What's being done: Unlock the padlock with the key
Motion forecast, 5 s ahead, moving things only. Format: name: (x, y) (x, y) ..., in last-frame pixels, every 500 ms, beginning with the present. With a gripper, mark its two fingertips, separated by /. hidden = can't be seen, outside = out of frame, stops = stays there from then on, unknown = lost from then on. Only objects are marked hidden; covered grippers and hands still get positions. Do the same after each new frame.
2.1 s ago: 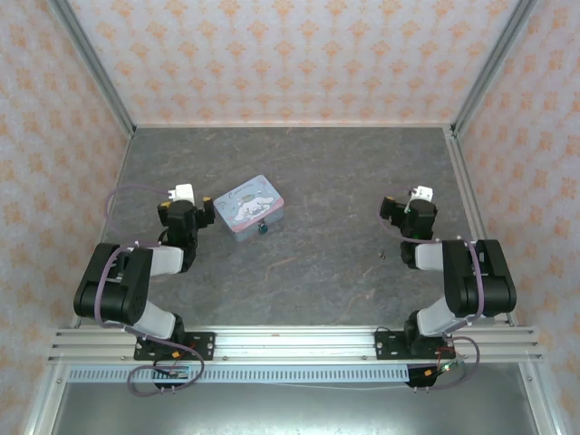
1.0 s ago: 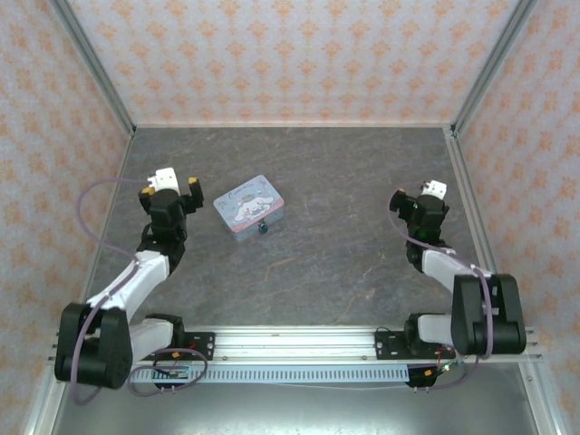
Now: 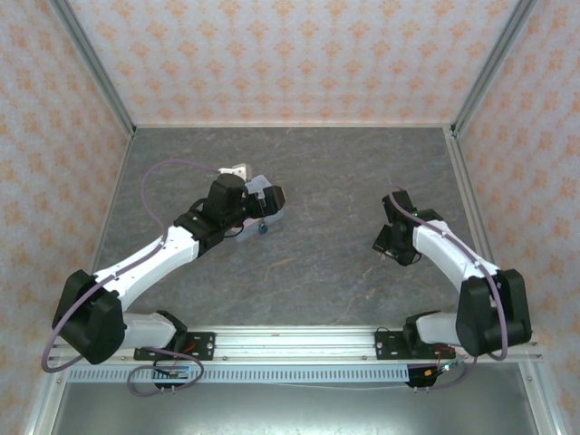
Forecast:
robot's left gripper: (251, 198)/(279, 193) (252, 197)/(280, 191) (252, 196)/(280, 190) (252, 196)/(280, 190) (252, 196)/(280, 190) (250, 196)/(279, 190) (264, 180)/(288, 177) (299, 160)/(307, 164) (317, 172)/(321, 176) (324, 183)/(327, 186) (325, 186)/(325, 186)
robot's right gripper: (382, 248)/(397, 256) (379, 251)/(390, 258) (377, 254)/(387, 259) (378, 254)/(386, 259) (380, 255)/(383, 257) (382, 254)/(383, 254) (355, 209)/(355, 209) (335, 188)/(335, 188) (319, 199)/(319, 199) stops

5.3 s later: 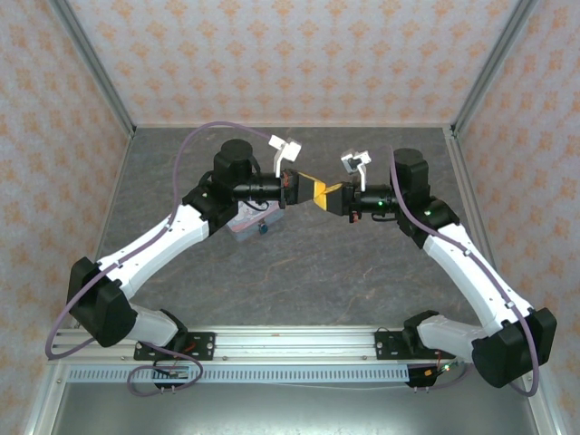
small silver key: hidden (313, 194) (310, 183) (308, 178) hidden hidden hidden (305, 174) (308, 178) (320, 192) (331, 204)
robot's left gripper: (324, 186)/(325, 186) (320, 180)/(320, 180) (313, 168)/(313, 168) (311, 162)/(311, 162) (312, 162)/(312, 162) (312, 161)/(312, 161) (311, 160)/(311, 160) (310, 159)/(310, 159) (310, 162)/(312, 162) (270, 164)/(292, 162) (256, 190)/(281, 190)
robot's right gripper: (316, 198)/(317, 198) (318, 211)/(321, 206) (320, 187)/(323, 181) (310, 180)/(313, 177) (309, 178)/(311, 176) (305, 177)/(307, 176) (306, 177)/(307, 176) (306, 177)/(307, 176) (309, 181)/(309, 181) (323, 199)/(323, 199) (335, 210)/(335, 210)

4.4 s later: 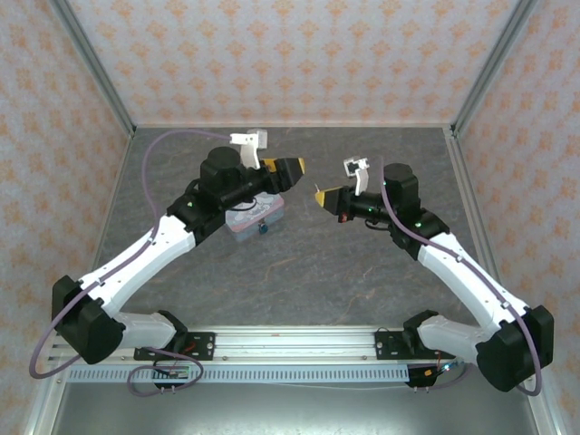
small silver key: (317, 189) (331, 203) (334, 208) (338, 213) (342, 217) (338, 224) (335, 231) (336, 234) (337, 236) stops
blue and pink cartoon tin box: (249, 208) (249, 208) (261, 208) (273, 208) (285, 208) (286, 207) (286, 206) (287, 204) (287, 201) stops
small teal padlock: (263, 228) (263, 228) (269, 229) (275, 230) (282, 231) hidden hidden hidden hidden hidden hidden
robot's left gripper: (283, 162)/(302, 161) (255, 188)/(281, 188) (261, 188)/(285, 189) (274, 190)/(297, 193) (307, 198)/(322, 203) (287, 187)/(307, 195) (269, 231)/(290, 236) (267, 220)/(288, 223) (267, 223)/(287, 226) (271, 226)/(288, 229) (275, 222)/(288, 224)
robot's right gripper: (319, 196)/(319, 195) (334, 209)/(334, 209) (339, 214)/(339, 214) (342, 216)/(342, 216) (345, 223)/(345, 223) (339, 230)/(339, 230) (335, 235)/(336, 235) (336, 238)/(336, 238) (338, 242)/(338, 242) stops

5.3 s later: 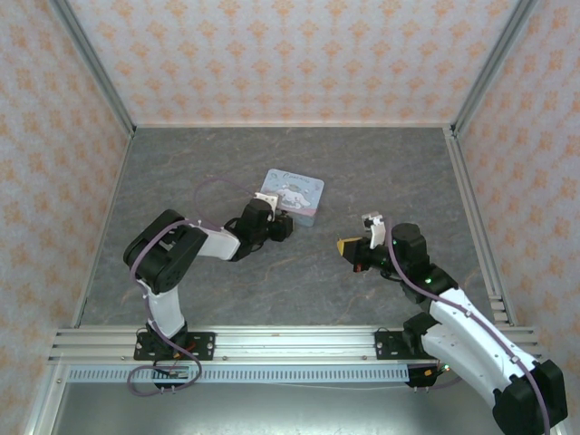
small silver key: (340, 239) (341, 239) (333, 243) (324, 248) (315, 254) (306, 245) (304, 241) (303, 238) (303, 238) (304, 235) hidden
blue and pink cartoon tin box: (292, 197) (293, 195) (294, 198) (295, 203) (295, 208) (295, 209) (297, 212) (297, 213) (298, 214) (298, 211) (297, 208)
robot's left gripper: (279, 221)/(291, 222) (283, 220)/(293, 221) (286, 219)/(292, 219) (291, 226)/(296, 225) (294, 229)/(299, 228) (296, 230)/(301, 228) (297, 232)/(302, 230) (297, 233)/(302, 231) (298, 233)/(302, 231) (299, 232)/(303, 230) (301, 230)/(305, 228)
robot's right gripper: (340, 243)/(340, 243) (341, 244)/(341, 244) (341, 247)/(341, 247) (335, 250)/(335, 250) (320, 260)/(320, 260) (308, 250)/(308, 250) (307, 246)/(307, 246) (305, 243)/(305, 243) (305, 241)/(305, 241) (305, 238)/(305, 238) (306, 234)/(306, 234)

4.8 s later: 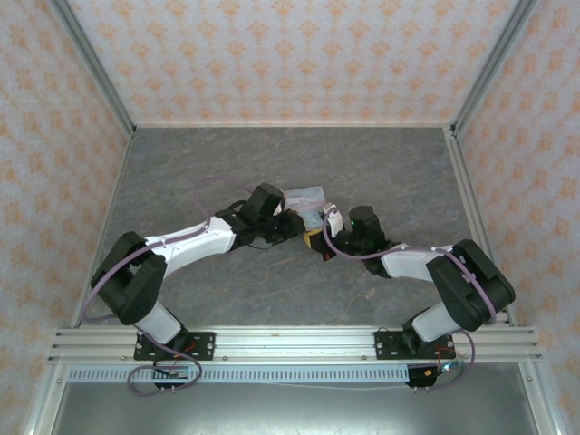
small silver key: (304, 233) hidden hidden hidden (299, 242) stops
robot's left gripper: (300, 231)/(304, 229) (301, 229)/(305, 227) (303, 235)/(308, 233) (295, 243)/(312, 237) (279, 240)/(295, 231) (286, 237)/(296, 228) (293, 237)/(299, 232) (295, 236)/(297, 234) (294, 239)/(295, 238) (293, 237)/(294, 236) (297, 235)/(297, 234)
robot's right gripper: (306, 236)/(306, 236) (305, 232)/(305, 232) (307, 239)/(307, 239) (308, 243)/(308, 243) (300, 246)/(300, 246) (299, 246)/(299, 246) (298, 246)/(298, 246) (297, 243)/(301, 243) (312, 235)/(322, 232) (323, 244)/(335, 233) (309, 258)/(317, 243)

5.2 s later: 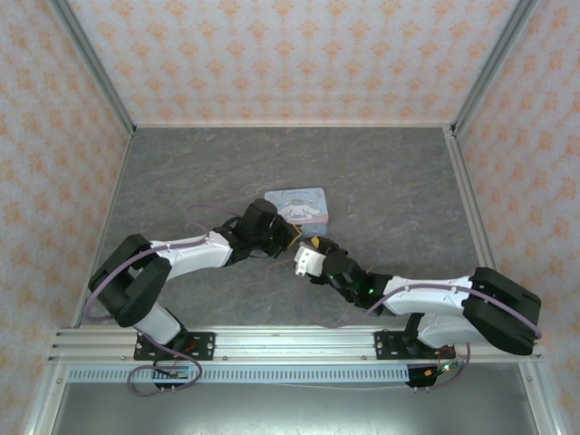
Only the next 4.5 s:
robot's left gripper: (298, 236)/(298, 235) (298, 237)/(299, 236) (298, 237)/(299, 236) (298, 237)/(299, 236) (298, 237)/(299, 236) (298, 237)/(298, 237) (297, 239)/(298, 238) (296, 241)/(298, 238) (291, 248)/(303, 235) (256, 233)/(275, 218)
robot's right gripper: (307, 254)/(314, 240) (304, 250)/(310, 239) (303, 246)/(306, 240) (304, 243)/(305, 243) (304, 243)/(305, 243) (304, 244)/(304, 244) stops

